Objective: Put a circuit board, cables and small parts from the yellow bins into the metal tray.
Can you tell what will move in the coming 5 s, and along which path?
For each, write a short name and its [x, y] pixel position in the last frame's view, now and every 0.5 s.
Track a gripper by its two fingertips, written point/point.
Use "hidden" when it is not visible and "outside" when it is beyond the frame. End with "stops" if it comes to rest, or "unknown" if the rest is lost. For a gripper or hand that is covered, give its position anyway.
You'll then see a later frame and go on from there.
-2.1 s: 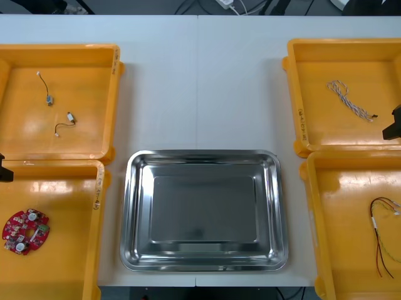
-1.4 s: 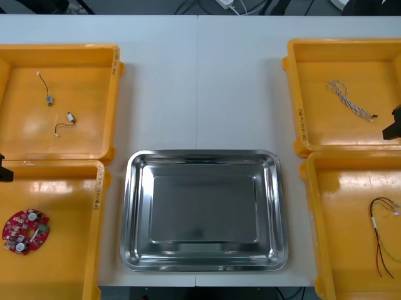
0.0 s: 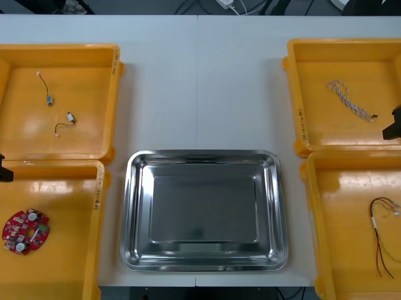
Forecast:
robot's left gripper: [13, 178]/outside [13, 178]/outside [13, 178]/outside [13, 178]/outside [14, 180]/outside [14, 179]/outside [14, 175]/outside [24, 188]/outside [31, 195]/[11, 215] [29, 209]/[9, 231] [37, 209]/[19, 230]
robot's right gripper: [384, 137]/outside [384, 137]/outside [384, 137]/outside [384, 137]/outside [383, 138]/outside [382, 141]/outside [382, 161]/outside [378, 190]/outside [374, 205]/[396, 207] [365, 217]/[386, 220] [360, 217]/[382, 220]

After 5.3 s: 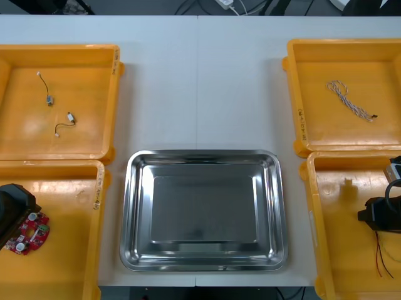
round red circuit board: [26, 232] [26, 232] [26, 232] [26, 232] [26, 231] [24, 230] [13, 231] hidden [0, 205] [19, 198] [56, 192]
red, black and yellow wire harness: [384, 231] [384, 231] [383, 232] [382, 232] [383, 232] hidden hidden hidden hidden [381, 163] [364, 163]
robot's left gripper: [40, 209]/[23, 230] [50, 214]/[35, 234] [51, 217]/[36, 237] [55, 218]/[39, 237] [51, 226]/[49, 229] [51, 226]/[49, 228] [42, 232]/[39, 234] [11, 229]/[7, 232] [6, 219]/[2, 221] [34, 209]/[30, 211] [73, 207]/[70, 208]
robot's right gripper: [358, 217]/[379, 220] [355, 217]/[376, 220] [366, 216]/[369, 216] [367, 216]/[368, 216] [376, 217]/[377, 217] outside outside outside outside [378, 144]/[378, 144] [347, 143]/[348, 143]

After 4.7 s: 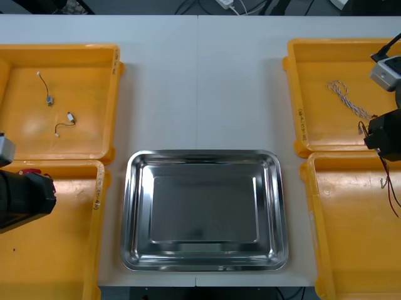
round red circuit board: [31, 193] [72, 192] [102, 192] [118, 193] [141, 197] [162, 208] [164, 214] [167, 220] [169, 226] stops
red, black and yellow wire harness: [381, 163] [353, 164] [343, 166] [344, 165] [344, 165] [345, 164] [344, 163] [343, 162] [341, 161] [339, 163] [333, 169]
robot's left gripper: [51, 207]/[47, 208] [87, 209]/[83, 210] [116, 210]/[112, 211] [130, 211]/[126, 211] [153, 213]/[150, 213] [173, 223]/[170, 223] [181, 237]/[178, 237] [184, 236]/[181, 236] [193, 239]/[173, 242] [195, 239]/[174, 242] [194, 229]/[173, 233]
robot's right gripper: [365, 144]/[366, 143] [336, 144]/[336, 144] [325, 147]/[325, 147] [326, 145]/[326, 145] [326, 145]/[326, 145] [327, 144]/[327, 144] [324, 142]/[324, 142] [324, 142]/[325, 142] [324, 142]/[324, 142] stops

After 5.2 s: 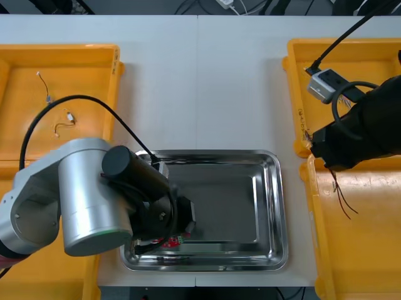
red, black and yellow wire harness: [331, 171] [293, 204] [260, 227] [252, 228] hidden hidden hidden hidden [249, 230] stops
robot's left gripper: [190, 221]/[169, 226] [163, 198]/[140, 205] [122, 177]/[98, 179] [89, 148]/[66, 154] [65, 137]/[42, 143] [52, 124]/[30, 132] [39, 113]/[17, 120] [38, 95]/[17, 101] [53, 96]/[34, 102] [60, 100]/[41, 105] [61, 100]/[42, 103]
robot's right gripper: [313, 152]/[313, 151] [270, 183]/[271, 182] [240, 211]/[240, 211] [236, 221]/[236, 220] [232, 228]/[232, 228] [227, 230]/[227, 229] [232, 241]/[232, 241] [235, 236]/[235, 235] [235, 243]/[237, 221] [246, 244]/[249, 221] [249, 216]/[254, 194]

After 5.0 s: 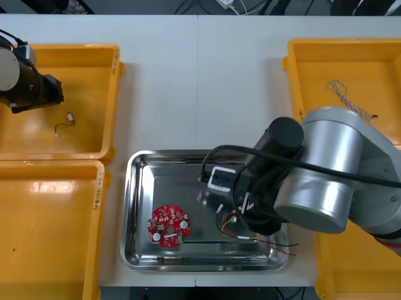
robot's left gripper: [61, 100]/[42, 103] [59, 100]/[40, 104] [53, 101]/[50, 102] [55, 102]/[51, 103] [55, 106]/[51, 106] [58, 101]/[53, 101] [73, 107]/[69, 107] [112, 121]/[107, 121] [148, 146]/[144, 146] [162, 167]/[157, 167] [169, 175]/[165, 175]
robot's right gripper: [249, 216]/[254, 194] [251, 176]/[260, 155] [289, 124]/[303, 107] [333, 97]/[353, 87] [356, 94]/[375, 84] [370, 84]/[391, 75] [369, 77]/[389, 70] [355, 89]/[372, 82] [350, 106]/[363, 96] [346, 109]/[358, 99] [341, 109]/[354, 99]

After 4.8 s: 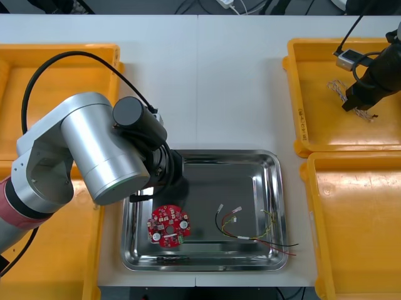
twisted white and purple cable: [350, 101] [350, 101] [350, 101] [349, 102] [348, 102] [348, 93] [360, 84] [372, 70] [359, 67] [312, 88] [275, 134]
robot's left gripper: [167, 172]/[163, 173] [169, 179]/[164, 179] [168, 184]/[164, 184] [169, 183]/[164, 183] [177, 182]/[157, 183] [173, 181]/[152, 183] [156, 167]/[135, 171] [137, 142]/[115, 148] [116, 119]/[95, 127] [91, 108]/[71, 118] [77, 99]/[59, 110]
robot's right gripper: [344, 109]/[356, 99] [338, 108]/[350, 98] [338, 111]/[350, 101] [339, 109]/[348, 101] [342, 104]/[342, 104] [343, 92]/[344, 92] [356, 85]/[356, 85] [369, 71]/[369, 71] [362, 57]/[362, 57] [313, 82]/[313, 82] [273, 140]/[273, 139]

